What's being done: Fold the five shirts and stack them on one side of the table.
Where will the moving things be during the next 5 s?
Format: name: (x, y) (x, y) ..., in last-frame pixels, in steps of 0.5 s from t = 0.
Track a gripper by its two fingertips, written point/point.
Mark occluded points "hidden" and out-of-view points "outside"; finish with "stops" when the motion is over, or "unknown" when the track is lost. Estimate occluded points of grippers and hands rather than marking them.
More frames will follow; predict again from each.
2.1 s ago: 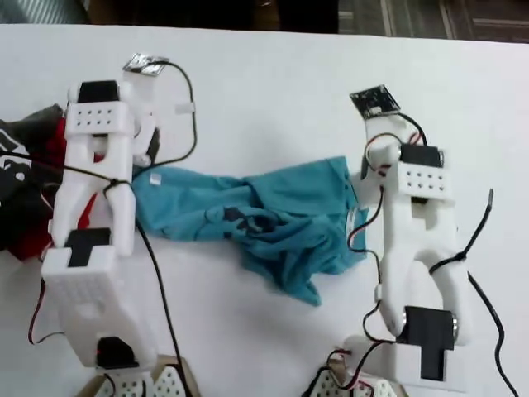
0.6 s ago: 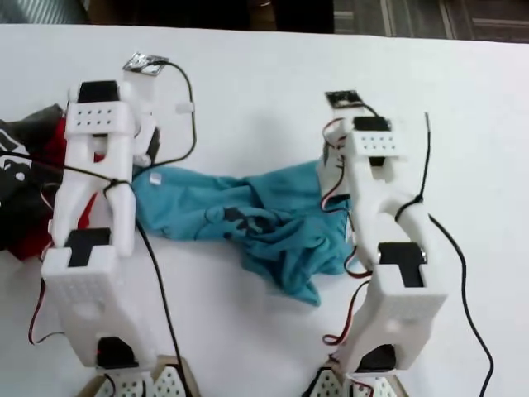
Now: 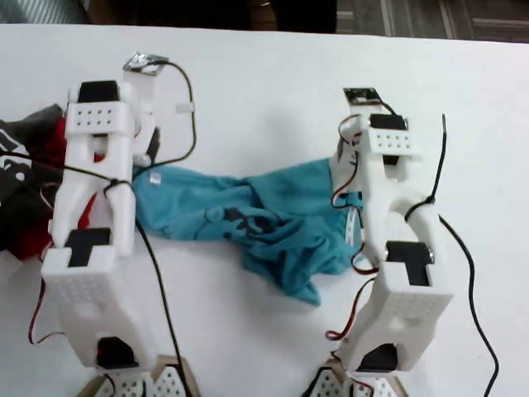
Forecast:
teal printed T-shirt: (258, 219) (258, 219) (258, 219) (258, 218) (250, 203) (237, 178) (223, 153) (209, 148) (195, 147) stops
left gripper: (142, 177)/(136, 175) (143, 177)/(137, 175) (143, 177)/(137, 175) (143, 177)/(137, 175) (148, 170)/(142, 168) (156, 158)/(150, 156) (165, 146)/(159, 143) (132, 140)/(126, 138) (89, 136)/(82, 135) (81, 135)/(74, 135) (82, 137)/(76, 137)
right gripper: (347, 195)/(361, 195) (341, 196)/(348, 195) (343, 191)/(351, 190) (346, 186)/(353, 186) (362, 171)/(371, 172) (388, 150)/(399, 152) (413, 128)/(426, 132) (357, 148)/(373, 148) (281, 178)/(300, 172) (267, 183)/(280, 179) (280, 171)/(287, 169)

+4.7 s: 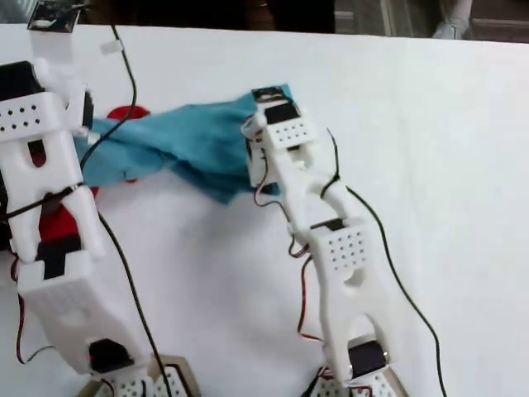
teal printed T-shirt: (192, 146) (196, 142) (259, 139) (290, 163) (297, 179) (298, 182) (298, 182) (298, 182) (300, 182) (304, 183) (315, 186)
left gripper: (81, 136)/(74, 136) (83, 137)/(77, 137) (177, 145)/(171, 141) (212, 186)/(201, 179) (223, 209)/(198, 195) (228, 216)/(201, 199) (233, 221)/(207, 202) (237, 226)/(213, 206) (235, 227)/(218, 211) (236, 230)/(224, 216) (247, 237)/(234, 222)
right gripper: (269, 181)/(276, 179) (288, 165)/(295, 163) (381, 128)/(387, 129) (431, 156)/(437, 159) (440, 185)/(446, 188) (443, 191)/(449, 194) (447, 192)/(453, 195) (450, 194)/(456, 197) (455, 196)/(460, 199) (460, 199)/(466, 202) (473, 206)/(479, 210)

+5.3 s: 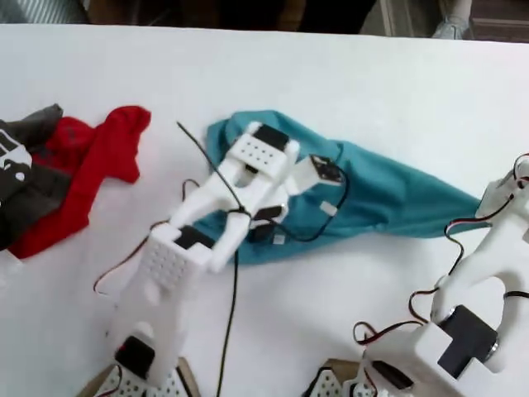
teal printed T-shirt: (322, 189) (322, 185) (322, 189) (322, 190) (322, 191) (322, 184) (322, 148) (306, 138) (291, 141) (300, 181) (309, 228)
left gripper: (254, 241)/(240, 227) (247, 229)/(243, 223) (251, 259)/(246, 250) (249, 258)/(244, 250) (247, 257)/(242, 250) (236, 243)/(232, 237) (194, 174)/(187, 169) (129, 124)/(122, 122) (69, 91)/(61, 88) (51, 112)/(42, 97) (37, 137)/(22, 119)
right gripper: (481, 211)/(487, 214) (481, 211)/(487, 214) (481, 211)/(487, 214) (481, 211)/(487, 214) (481, 211)/(487, 214) (483, 197)/(488, 201) (490, 130)/(496, 134) (505, 70)/(512, 71) (519, 23)/(527, 22) outside outside

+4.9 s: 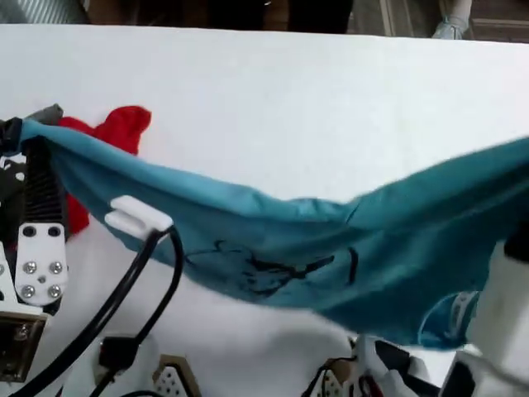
teal printed T-shirt: (310, 236) (306, 198) (299, 247) (299, 260) (300, 265) (301, 270) (302, 256) (302, 237) (297, 218) (284, 202) (274, 190)
left gripper: (35, 137)/(20, 120) (44, 134)/(31, 117) (27, 159)/(11, 142) (27, 174)/(10, 161) (32, 185)/(15, 178) (37, 197)/(19, 196) (47, 191)/(30, 188) (57, 179)/(42, 174) (79, 160)/(66, 154) (117, 129)/(108, 124) (149, 108)/(143, 104)

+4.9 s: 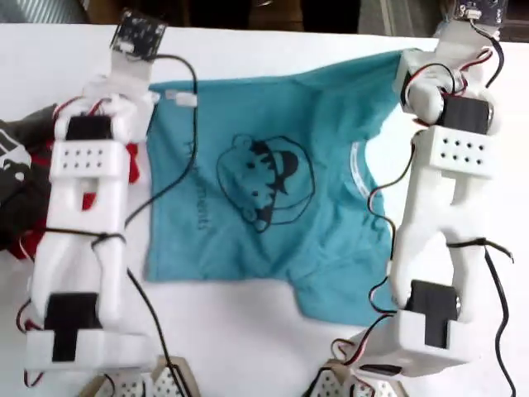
teal printed T-shirt: (274, 189) (274, 197) (274, 201) (275, 203) (277, 213) (281, 224) (283, 231) (285, 233) (286, 236) stops
left gripper: (148, 103)/(141, 100) (154, 124)/(148, 120) (155, 134)/(149, 130) (151, 138)/(145, 134) (148, 160)/(142, 155) (145, 197)/(140, 192) (146, 239)/(140, 234) (148, 258)/(142, 253) (151, 272)/(145, 267) (152, 278)/(146, 273) (153, 282)/(144, 274)
right gripper: (404, 70)/(412, 72) (385, 91)/(393, 92) (380, 103)/(388, 105) (390, 112)/(398, 113) (394, 133)/(402, 134) (398, 169)/(405, 170) (391, 223)/(398, 225) (387, 261)/(394, 262) (393, 282)/(400, 282) (392, 299)/(399, 297) (390, 305)/(397, 303)

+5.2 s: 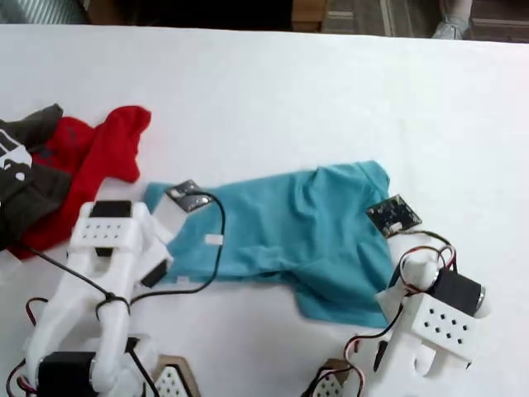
left gripper: (153, 284)/(143, 274) (153, 286)/(142, 274) (151, 282)/(137, 268) (157, 258)/(140, 244) (167, 221)/(149, 211) (167, 194)/(156, 188) (162, 176)/(152, 172) (161, 165)/(147, 160) (163, 185)/(147, 178) (163, 198)/(155, 194) (162, 198)/(155, 194)
right gripper: (390, 306)/(398, 304) (389, 307)/(400, 303) (390, 299)/(406, 293) (385, 263)/(403, 259) (375, 211)/(392, 210) (371, 184)/(386, 185) (380, 175)/(394, 177) (382, 164)/(397, 166) (359, 166)/(375, 168) (357, 178)/(367, 179) (365, 176)/(371, 177)

